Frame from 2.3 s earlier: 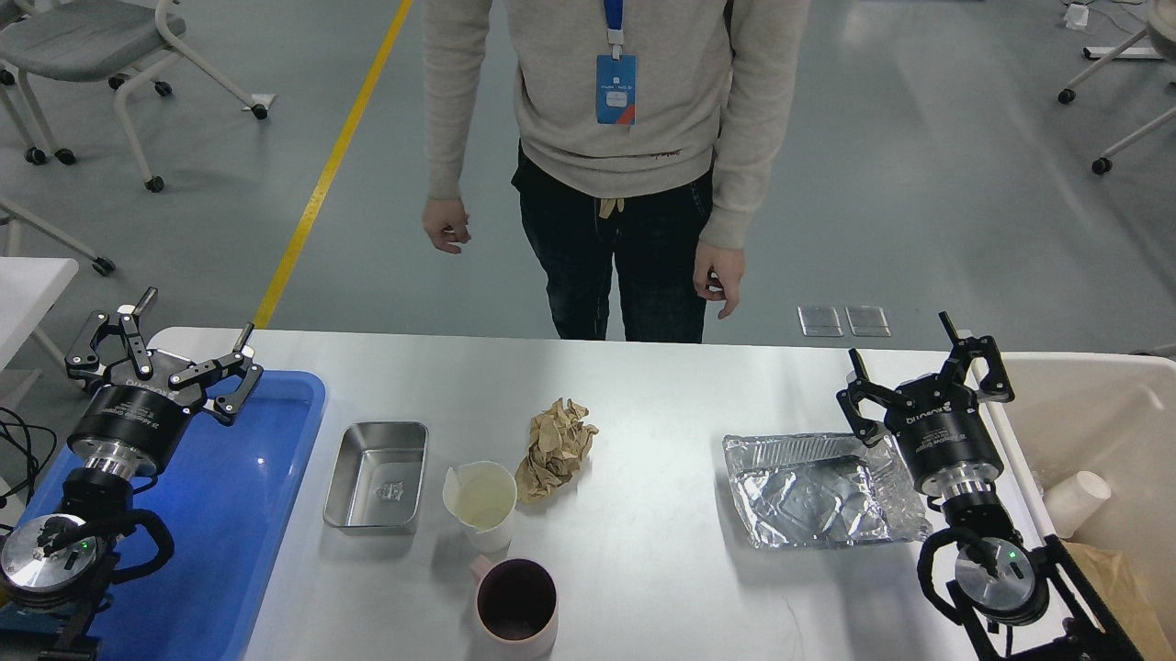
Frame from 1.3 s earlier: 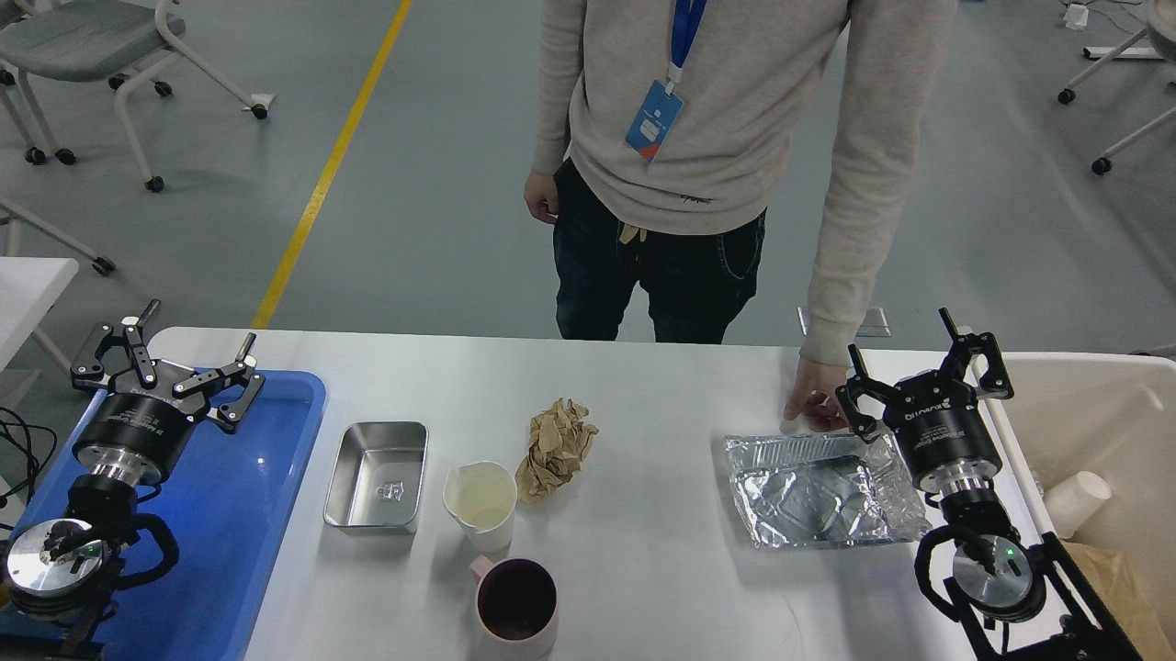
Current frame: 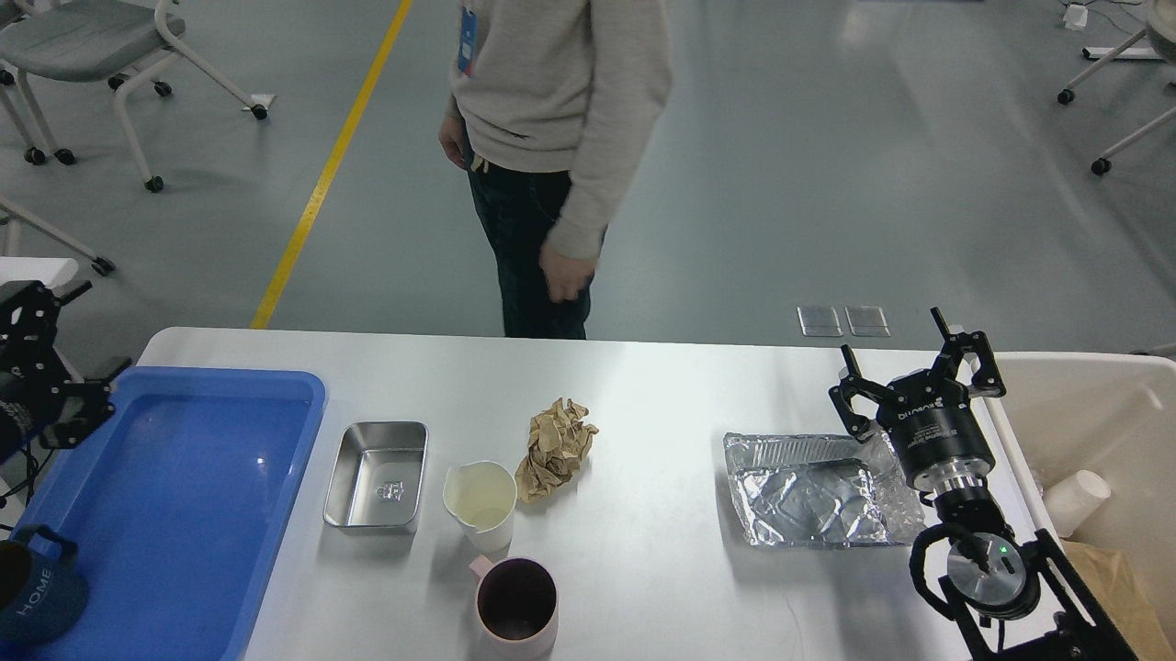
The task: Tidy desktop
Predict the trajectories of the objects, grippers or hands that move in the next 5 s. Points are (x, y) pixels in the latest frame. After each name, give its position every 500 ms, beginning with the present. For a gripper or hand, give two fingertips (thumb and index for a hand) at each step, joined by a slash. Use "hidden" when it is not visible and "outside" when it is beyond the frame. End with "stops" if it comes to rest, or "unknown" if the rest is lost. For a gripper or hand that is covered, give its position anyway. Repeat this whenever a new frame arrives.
robot's left gripper: (81, 284)/(120, 356) (41, 231)/(30, 304) (103, 294)/(50, 343) (189, 366)/(138, 408) (392, 470)/(339, 489) (465, 560)/(408, 569) (500, 601)/(447, 615) (490, 615)/(452, 626) (486, 604)/(458, 612) (480, 608)/(479, 609) (476, 595)/(475, 596)
robot's right gripper: (929, 300)/(849, 335) (912, 303)/(833, 339) (906, 306)/(829, 345) (904, 303)/(828, 343) (895, 305)/(820, 345) (892, 305)/(817, 346) (892, 305)/(818, 346) (891, 305)/(817, 346) (891, 304)/(817, 345) (890, 299)/(816, 340) (890, 293)/(815, 334)

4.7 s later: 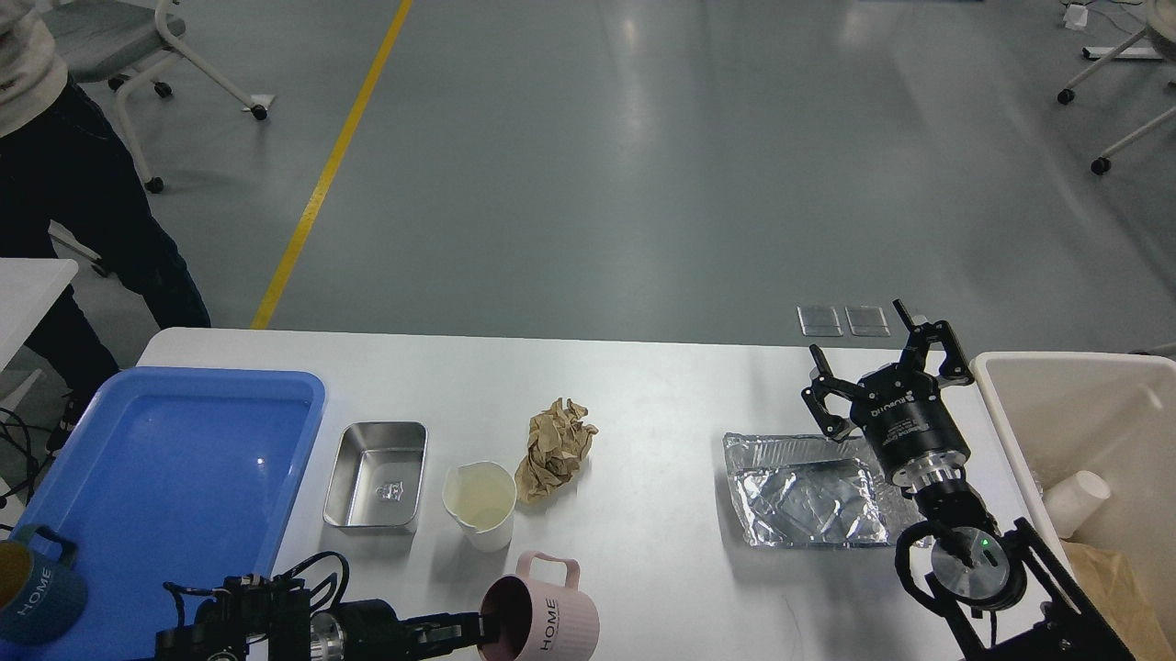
pink HOME mug: (540, 617) (506, 571) (489, 529) (363, 443) (198, 444) (155, 478) (153, 488) (205, 410) (213, 397) stops
hand on the right: outside outside outside outside outside outside outside outside outside (183, 253)/(202, 268) (229, 269)/(245, 285)
robot's left gripper: (497, 612)/(497, 612) (461, 565)/(460, 565) (442, 516)/(440, 516) (304, 435)/(302, 435) (113, 451)/(110, 452) (25, 584)/(15, 588) (46, 568)/(37, 571) (120, 359)/(76, 412) (59, 221)/(95, 308) (48, 214)/(102, 300) outside/(4, 319)
robot's right gripper: (892, 293)/(816, 334) (884, 293)/(808, 333) (873, 291)/(797, 331) (874, 283)/(798, 324) (863, 282)/(789, 325) (868, 283)/(794, 326) (870, 282)/(795, 325) (864, 283)/(791, 327) stops

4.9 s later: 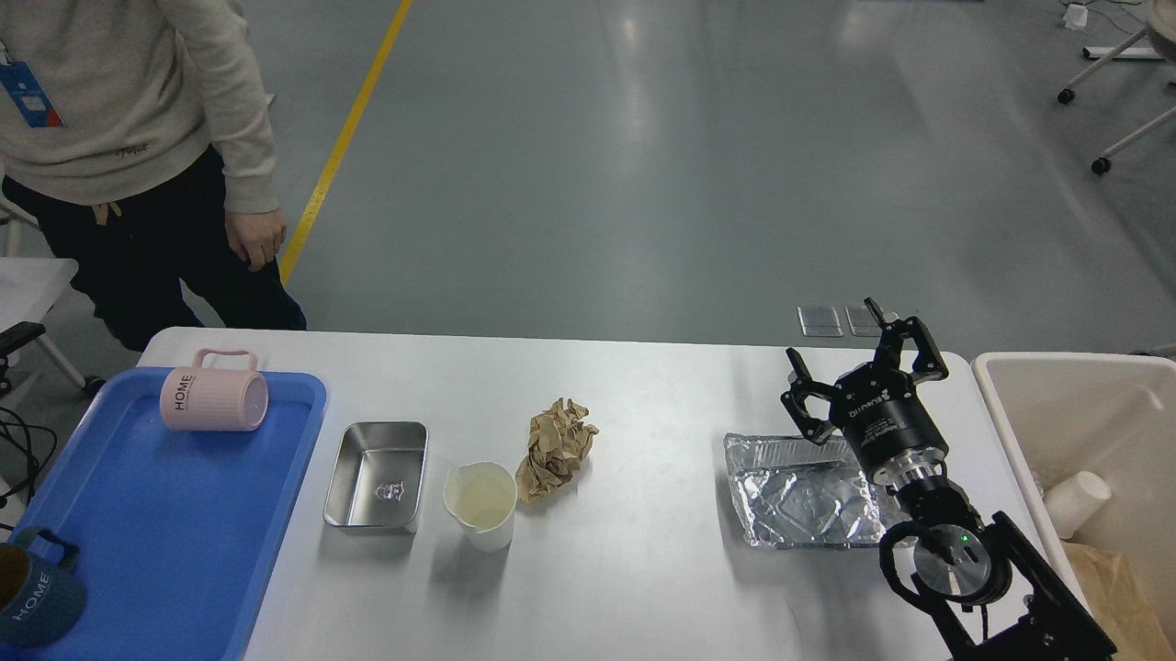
pink HOME mug: (213, 397) (213, 397) (173, 464) (151, 535) (152, 556) stops
small stainless steel pan: (377, 477) (377, 477) (377, 477) (377, 477) (377, 477) (383, 476) (398, 474) (404, 470) (337, 405) (261, 381) (184, 358)
hand on the right: (239, 253)/(254, 270) (188, 335)/(208, 350) (164, 411)/(183, 417) (154, 478)/(172, 482) (145, 475)/(170, 487) (187, 295)/(204, 307) (163, 221)/(179, 233) outside outside outside outside
robot's left gripper: outside/(30, 320) (66, 253)/(30, 313) (186, 331)/(132, 378) (295, 405)/(237, 436) (342, 455)/(294, 480) (367, 462)/(330, 479) (372, 477)/(368, 478) (370, 477)/(370, 477) (294, 412)/(294, 412) (68, 341)/(68, 341) (40, 323)/(40, 323)
robot's right gripper: (862, 291)/(792, 337) (847, 292)/(779, 340) (847, 292)/(778, 339) (845, 296)/(777, 345) (845, 298)/(778, 346) (846, 297)/(779, 346) (848, 297)/(781, 345) (849, 297)/(781, 345) (844, 293)/(776, 341) (829, 295)/(764, 344) (828, 299)/(764, 349)

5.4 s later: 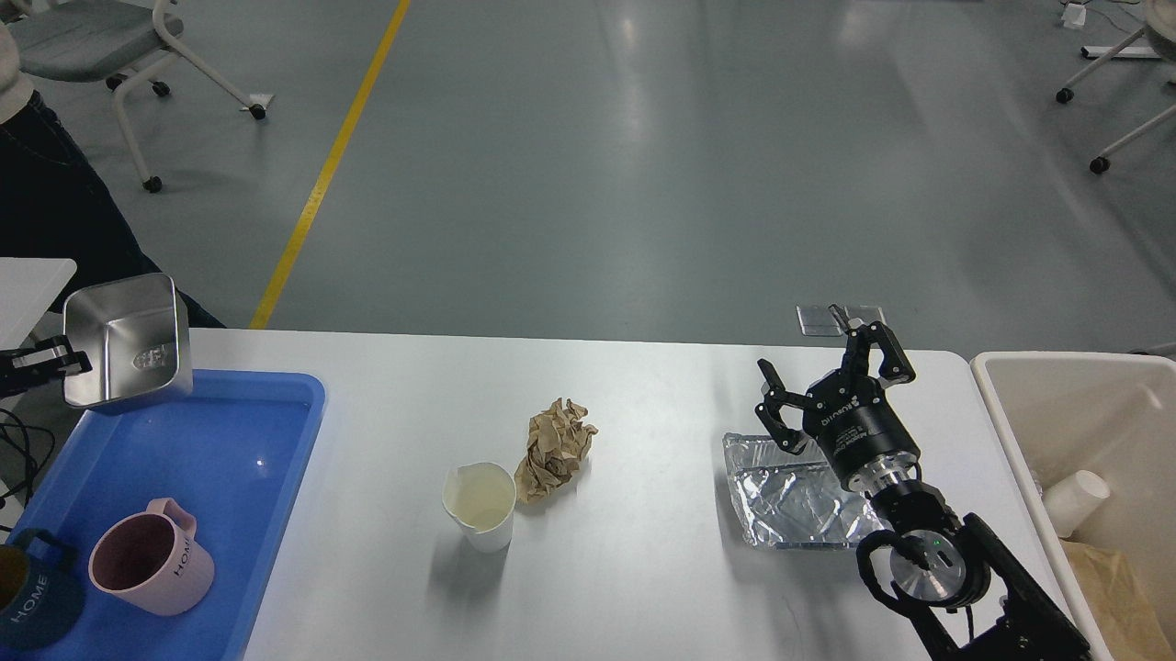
small stainless steel pan: (129, 342) (165, 401) (191, 427) (208, 433) stops
robot's left gripper: (77, 361)/(77, 361) (122, 422)/(122, 422) (158, 447)/(150, 452) (177, 406)/(127, 453) (95, 350)/(63, 412) (110, 284)/(79, 345) (114, 210)/(150, 283) (180, 197)/(237, 263) (215, 217)/(276, 276) (222, 252)/(298, 291) (214, 254)/(292, 291)
robot's right gripper: (828, 298)/(764, 348) (829, 303)/(765, 352) (829, 303)/(764, 353) (829, 303)/(764, 352) (825, 302)/(762, 352) (819, 303)/(756, 352) (821, 298)/(758, 348) (833, 296)/(774, 350) (900, 287)/(864, 353) (942, 275)/(959, 330) (1086, 361)/(1161, 386)

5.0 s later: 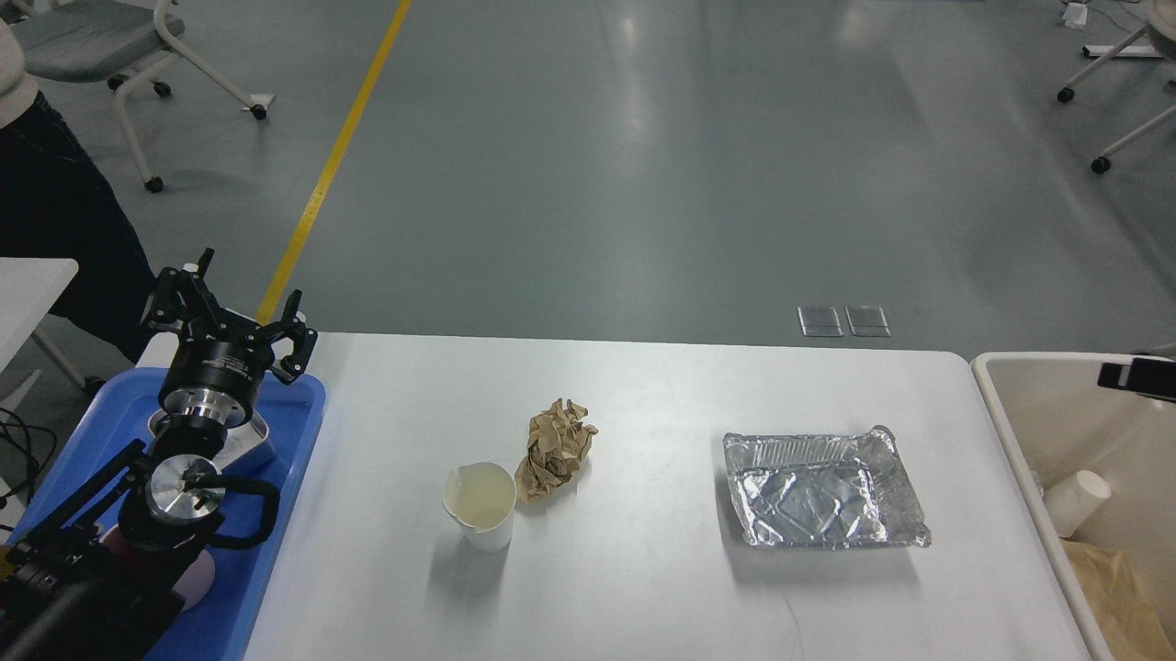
aluminium foil tray: (823, 490) (823, 490) (823, 490) (823, 490) (823, 490) (823, 490) (823, 490) (820, 487) (817, 483) (830, 475) (899, 442)
robot's left gripper: (214, 254)/(291, 291) (232, 276)/(306, 316) (226, 284)/(300, 323) (237, 288)/(309, 328) (238, 290)/(310, 329) (237, 296)/(309, 335) (239, 299)/(310, 338) stops
robot's right gripper: (1084, 359)/(1158, 384) outside (1123, 375)/outside (981, 445)/(1055, 443) (907, 465)/(973, 461) (873, 482)/(938, 473) (857, 496)/(921, 489) (881, 501)/(881, 501) (873, 496)/(873, 496) (889, 485)/(889, 485) (961, 464)/(961, 464)

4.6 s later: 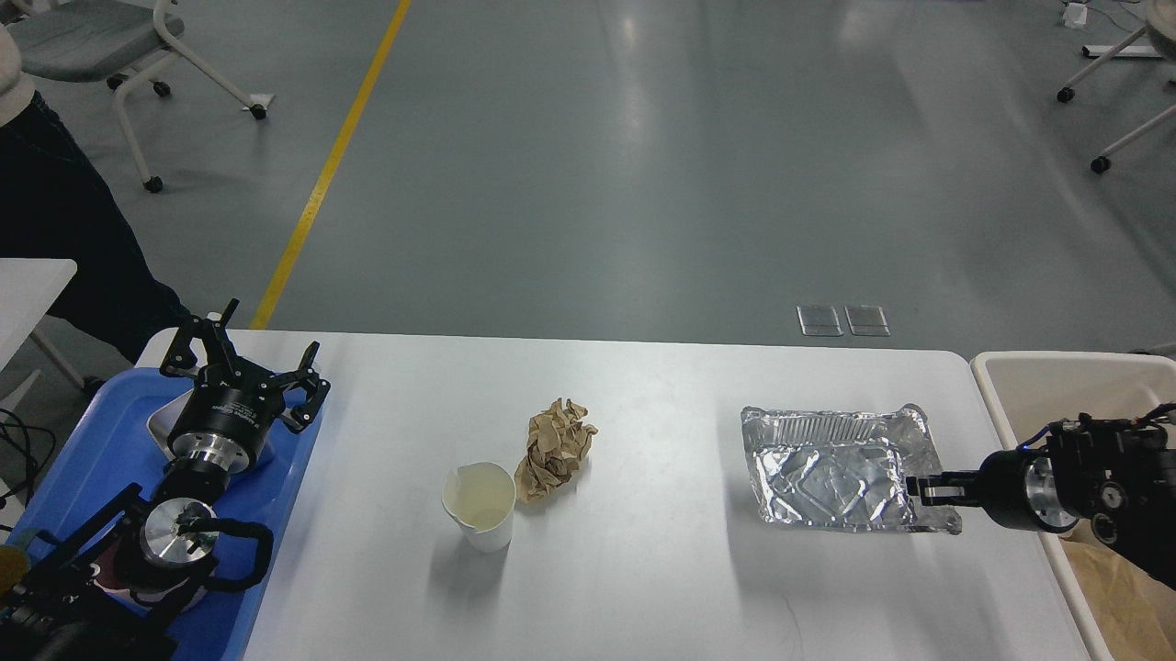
aluminium foil tray: (847, 470) (915, 433) (905, 409) (807, 397) (710, 383) (679, 382) stops
robot's left gripper: (241, 305)/(312, 344) (243, 307)/(314, 346) (246, 308)/(318, 346) (251, 309)/(321, 347) (259, 301)/(332, 340) (267, 324)/(337, 361) (169, 259)/(218, 327) (94, 323)/(90, 396) (14, 327)/outside (232, 384)/(177, 422) (385, 430)/(333, 457)
robot's right gripper: (903, 479)/(903, 479) (980, 449)/(980, 449) (960, 414)/(960, 414) (805, 380)/(805, 380) (738, 370)/(738, 370) (743, 371)/(743, 371) (734, 378)/(734, 378) stops

